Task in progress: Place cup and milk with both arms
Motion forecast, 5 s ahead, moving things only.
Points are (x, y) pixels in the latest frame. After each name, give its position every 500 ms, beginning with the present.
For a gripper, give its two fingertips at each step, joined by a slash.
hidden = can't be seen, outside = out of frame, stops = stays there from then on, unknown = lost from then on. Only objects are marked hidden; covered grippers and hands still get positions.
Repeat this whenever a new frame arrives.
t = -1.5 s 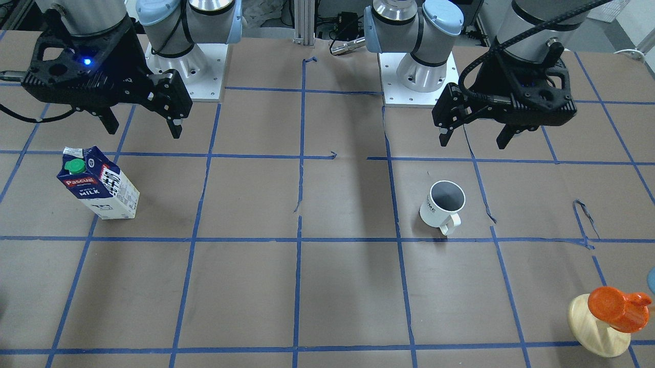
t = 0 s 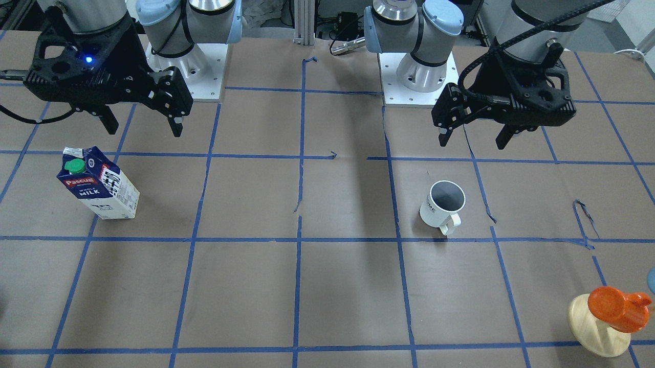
white mug: (442, 206) (442, 206) (442, 206) (442, 206) (442, 206) (442, 206) (442, 206) (442, 206) (438, 209) (424, 217) (386, 248)
robot's left gripper: (496, 146)/(444, 144) (497, 144)/(445, 142) (496, 146)/(444, 143) (497, 141)/(446, 139) (513, 157)/(471, 161) (510, 177)/(473, 180) (492, 196)/(460, 197) (474, 204)/(449, 204) (456, 207)/(450, 207) (446, 212)/(444, 212) (420, 234)/(418, 234)

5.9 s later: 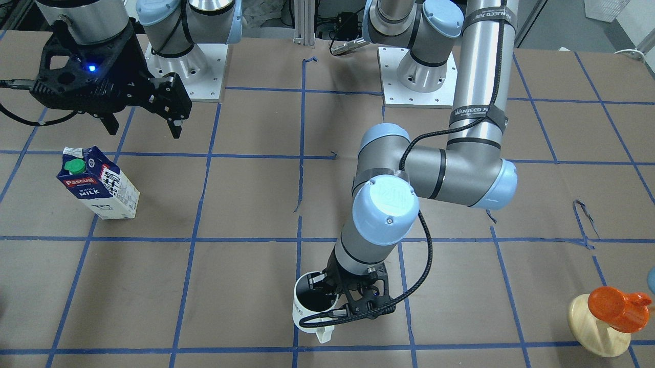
white mug: (314, 306) (304, 306) (295, 307) stops
blue and white milk carton: (99, 184) (99, 184) (99, 184) (99, 184) (99, 184) (99, 184) (99, 184) (99, 184) (103, 199) (108, 218) (131, 237)
robot's left gripper: (336, 299)/(334, 299) (310, 300)/(308, 301) (325, 298)/(306, 301) (398, 281)/(358, 284) (492, 212)/(439, 212) (511, 159)/(456, 158) (502, 155)/(449, 152) stops
robot's right gripper: (172, 134)/(112, 129) (175, 135)/(115, 131) (175, 135)/(115, 132) (165, 138)/(105, 135) (124, 145)/(66, 145) (101, 157)/(52, 157) (96, 168)/(52, 168) (98, 170)/(56, 169) (90, 172)/(68, 172) (80, 182)/(58, 182) (127, 224)/(98, 224)

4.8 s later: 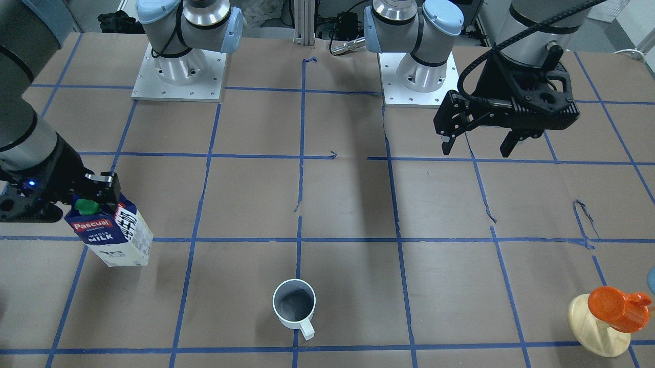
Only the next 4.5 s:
blue and white milk carton: (112, 230) (167, 250) (219, 270) (227, 289) (235, 299) (242, 298) stops
robot's right gripper: (104, 210)/(77, 209) (178, 242)/(148, 242) (220, 262)/(192, 262) (230, 285)/(203, 285) (241, 298)/(214, 298) (248, 296)/(217, 296) (251, 283)/(196, 283) (226, 194)/(165, 197) (218, 128)/(165, 130) (180, 130)/(125, 128)

